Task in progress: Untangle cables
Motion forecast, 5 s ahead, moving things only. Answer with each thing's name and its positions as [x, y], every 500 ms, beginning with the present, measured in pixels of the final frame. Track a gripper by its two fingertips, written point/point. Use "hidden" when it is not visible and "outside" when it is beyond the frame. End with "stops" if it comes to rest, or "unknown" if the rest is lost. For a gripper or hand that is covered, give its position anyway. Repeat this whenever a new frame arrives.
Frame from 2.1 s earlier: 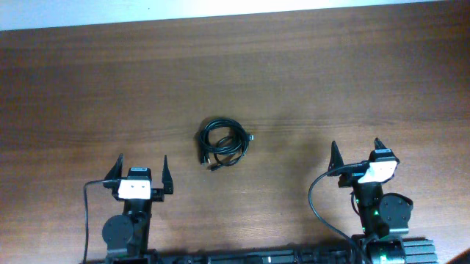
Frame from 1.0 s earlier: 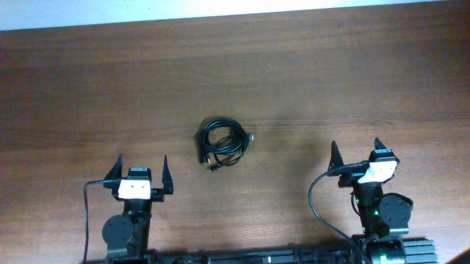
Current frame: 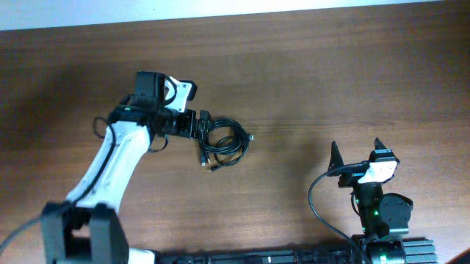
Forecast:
black cable: [225, 143] [224, 131] [223, 118] [222, 115] [222, 114] [222, 112] [223, 112] [233, 113] [245, 114] [235, 111] [247, 103]
black cable: [222, 140] [221, 127] [220, 113] [219, 110] [217, 109] [216, 107] [217, 106] [228, 108] [242, 110] [230, 106] [237, 98]
black cable with silver plug: [223, 139] [222, 126] [221, 112] [219, 108] [218, 107] [217, 106] [218, 105] [229, 107] [241, 107] [221, 96] [211, 86]
robot's left gripper: [183, 120]/[213, 125] [197, 122]/[212, 127] [200, 106]/[200, 106] [199, 99]/[199, 99] [210, 102]/[210, 103] [186, 98]/[187, 98] [210, 99]/[210, 99] [201, 95]/[201, 95] [230, 99]/[230, 99] [208, 89]/[209, 89] [151, 81]/[152, 81]
robot's right gripper: [334, 143]/[373, 140] [334, 143]/[373, 140] [334, 143]/[373, 140] [309, 156]/[332, 145] [273, 120]/[284, 112] [242, 133]/[243, 132] [241, 110]/[241, 110] [238, 107]/[238, 107] [243, 102]/[254, 107] [234, 116]/[257, 120] [308, 111]/[332, 131]

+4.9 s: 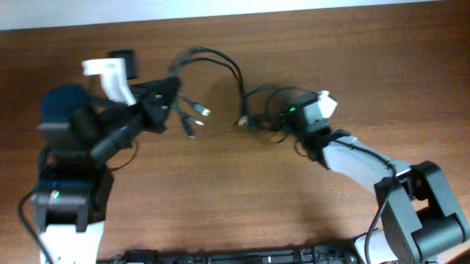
black cable: [239, 99] [274, 116] [253, 120] [238, 123] [240, 121] [242, 118] [250, 110] [279, 105] [352, 76] [436, 89] [425, 50]
black cable: [231, 94] [256, 112] [238, 118] [225, 122] [228, 122] [233, 121] [239, 113] [235, 111] [215, 116] [203, 119] [206, 115]
black cable with silver plug: [209, 82] [216, 99] [210, 102] [206, 104] [206, 104] [208, 103] [217, 96] [216, 93] [210, 89] [197, 91] [200, 89]
robot's left gripper: [186, 82]/[186, 82] [139, 86]/[139, 86] [161, 107]/[188, 98] [166, 108]/[192, 99] [166, 108]/[192, 99] [166, 108]/[192, 100] [167, 103]/[189, 91] [195, 110]/[220, 100] [237, 138]/[237, 138] [173, 144]/[175, 141] [179, 138]/[182, 135]
robot's right gripper: [278, 108]/[304, 124] [372, 104]/[392, 129] [259, 136]/[284, 131] [240, 168]/[251, 157] [243, 169]/[249, 159] [261, 78]/[261, 78] [269, 86]/[269, 86] [288, 73]/[289, 73] [322, 62]/[322, 62] outside [433, 25]/[443, 25]

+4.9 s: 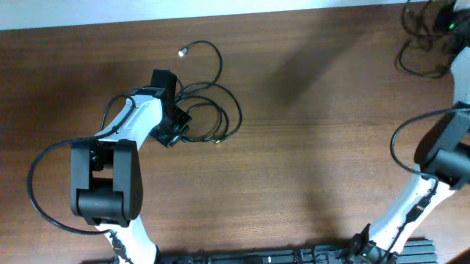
black cable: [424, 50] [426, 51] [428, 48] [429, 47] [426, 38] [427, 42] stops
black cable: [206, 115] [206, 115] [206, 115] [206, 115] [207, 115] [209, 109] [210, 105] [222, 113] [245, 129] [247, 129] [230, 122]
black cable with silver plug: [200, 89] [200, 89] [200, 89] [200, 89] [200, 88] [202, 83] [203, 80] [215, 92] [237, 112] [239, 114] [227, 103]
robot's left gripper: [179, 138]/[182, 135] [170, 149]/[191, 125] [170, 148]/[191, 124] [170, 148]/[191, 124] [170, 145]/[192, 121] [175, 145]/[197, 122] [143, 104]/[175, 88] [133, 107]/[165, 90] [172, 142]/[197, 119] [211, 144]/[219, 135] [198, 118]/[198, 118]
robot's right gripper: [450, 3]/[454, 3] [455, 67]/outside [428, 40]/[457, 52] [451, 68]/[452, 68] [453, 49]/outside [398, 50]/[425, 56] [242, 89]/[267, 84] [229, 82]/[230, 81] [274, 101]/[307, 97] [273, 101]/[308, 97] [263, 98]/[298, 95]

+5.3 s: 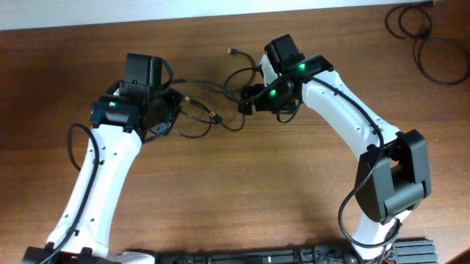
black cable: [206, 111] [192, 101] [234, 111] [305, 114] [279, 112] [391, 89] [440, 126] [458, 140] stops
black cable with silver plug: [209, 88] [189, 79] [180, 89] [172, 103] [197, 104] [195, 95] [195, 90] [195, 87] [196, 88] [195, 89] [217, 97]
robot's left gripper: [175, 107]/[175, 107] [163, 89]/[163, 89] [118, 87]/[118, 87] [123, 103]/[123, 103] [149, 120]/[154, 115] [149, 120]/[154, 115] [151, 121]/[156, 116] [142, 132]/[166, 105] stops
robot's right gripper: [239, 110]/[270, 109] [208, 114]/[230, 131] [299, 124]/[299, 124] [360, 116]/[361, 116] [289, 105]/[312, 95] [428, 99]/[429, 99] outside [376, 77]/[400, 97] [253, 87]/[283, 84] [180, 93]/[199, 73] [182, 81]/[182, 81]

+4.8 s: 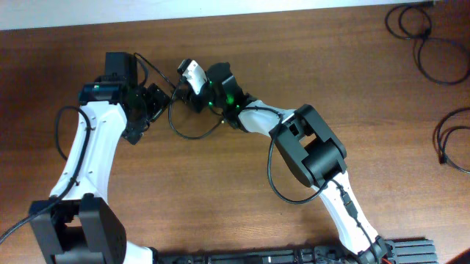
black cable with silver plug: [192, 89] [253, 109] [257, 112] [290, 118] [337, 104] [358, 93] [362, 83] [349, 78] [346, 52] [329, 49] [313, 53]
robot's right gripper: [171, 89]/[178, 79] [273, 104]/[273, 104] [267, 111]/[286, 135] [315, 110]/[316, 110] [378, 100]/[409, 117] [385, 93]/[385, 93] [392, 76]/[393, 76] [411, 89]/[411, 89] outside [350, 47]/[371, 47] [341, 77]/[369, 77]

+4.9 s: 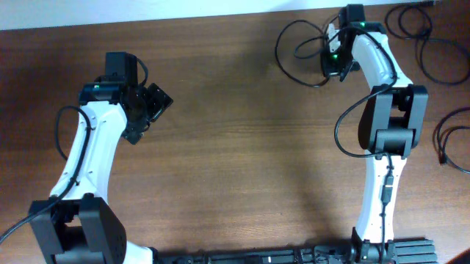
black cable with silver plug: [312, 53] [319, 54] [323, 55] stops
robot's left gripper: [142, 132]/[166, 105] [142, 132]/[166, 105] [142, 132]/[166, 105] [142, 132]/[166, 105] [142, 132]/[166, 105] [142, 132]/[166, 105] [142, 132]/[166, 105] [142, 132]/[166, 105] [142, 132]/[166, 105] [94, 138]/[134, 116] [93, 184]/[136, 163]
robot's right gripper: [330, 73]/[330, 73] [378, 22]/[426, 24] [363, 153]/[408, 159] [368, 180]/[413, 188] [367, 179]/[409, 192] [357, 138]/[394, 142] [350, 137]/[384, 143] [340, 141]/[378, 141] stops

